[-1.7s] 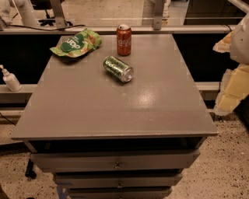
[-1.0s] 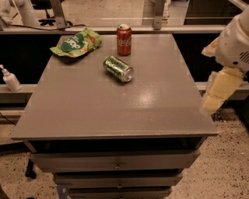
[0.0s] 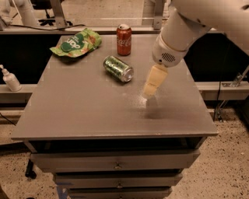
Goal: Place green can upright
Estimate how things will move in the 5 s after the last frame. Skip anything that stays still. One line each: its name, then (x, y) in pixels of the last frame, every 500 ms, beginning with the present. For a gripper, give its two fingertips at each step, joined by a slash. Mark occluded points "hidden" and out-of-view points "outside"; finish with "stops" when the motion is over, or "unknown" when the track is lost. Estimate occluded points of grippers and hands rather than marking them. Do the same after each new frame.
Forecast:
green can: (118, 69) (118, 69) (118, 69) (118, 69) (118, 69) (118, 69) (118, 69) (118, 69) (120, 68) (123, 64) (127, 56)
robot gripper: (146, 97)/(154, 56) (132, 87)/(143, 51) (122, 82)/(136, 51) (114, 81)/(132, 52) (106, 80)/(128, 53) (101, 81)/(129, 56) (101, 81)/(128, 57) (105, 79)/(124, 60) (110, 76)/(123, 61) (113, 71)/(124, 56) (116, 61)/(124, 47)

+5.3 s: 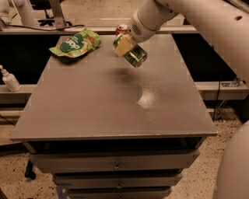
green can: (130, 51) (139, 47) (149, 46) (155, 48) (158, 49) (158, 50) (158, 54) (154, 57) (153, 60) (154, 63) (154, 63)
robot gripper: (118, 55)/(124, 40) (127, 53)/(131, 37) (139, 53)/(142, 38) (145, 53)/(148, 37) (148, 52)/(152, 37) (149, 52)/(153, 38) (149, 55)/(153, 41) (146, 58)/(151, 45) (145, 62)/(151, 48) (146, 64)/(152, 50) (145, 65)/(153, 50)

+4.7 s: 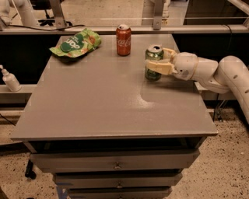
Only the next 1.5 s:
robot gripper: (146, 64)/(153, 50) (144, 66)/(153, 50) (146, 75)/(156, 47) (154, 76)/(164, 45)

